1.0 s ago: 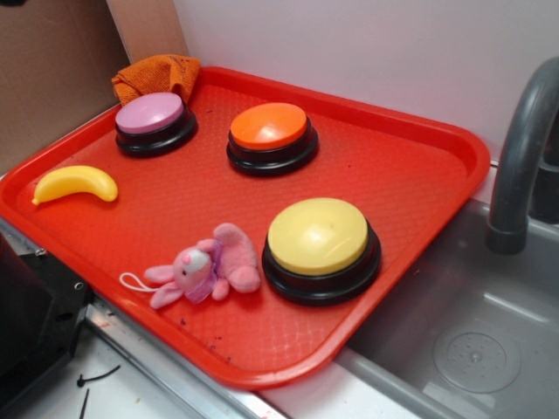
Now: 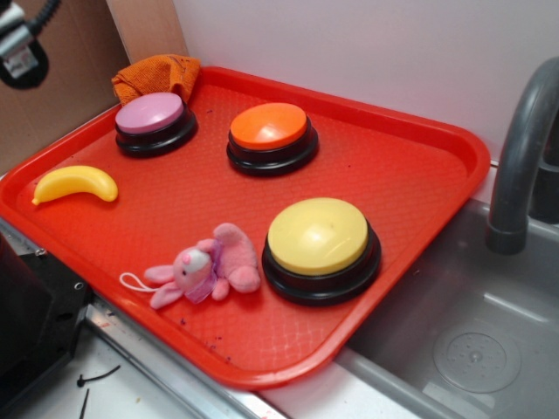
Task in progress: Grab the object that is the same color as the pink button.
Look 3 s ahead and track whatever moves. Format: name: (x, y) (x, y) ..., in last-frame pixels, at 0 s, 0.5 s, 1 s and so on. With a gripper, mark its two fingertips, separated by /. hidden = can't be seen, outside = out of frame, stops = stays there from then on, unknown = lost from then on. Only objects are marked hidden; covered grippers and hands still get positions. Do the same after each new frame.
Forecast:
pink plush bunny: (210, 266) (210, 266) (210, 266) (210, 267) (211, 267) (171, 234) (115, 133)
robot's right gripper: (12, 39)/(40, 66) (54, 103)/(76, 138) (145, 163)/(161, 202) (201, 229)/(213, 278) (218, 268)/(232, 315) (199, 256)/(212, 286) (125, 153)/(152, 165)

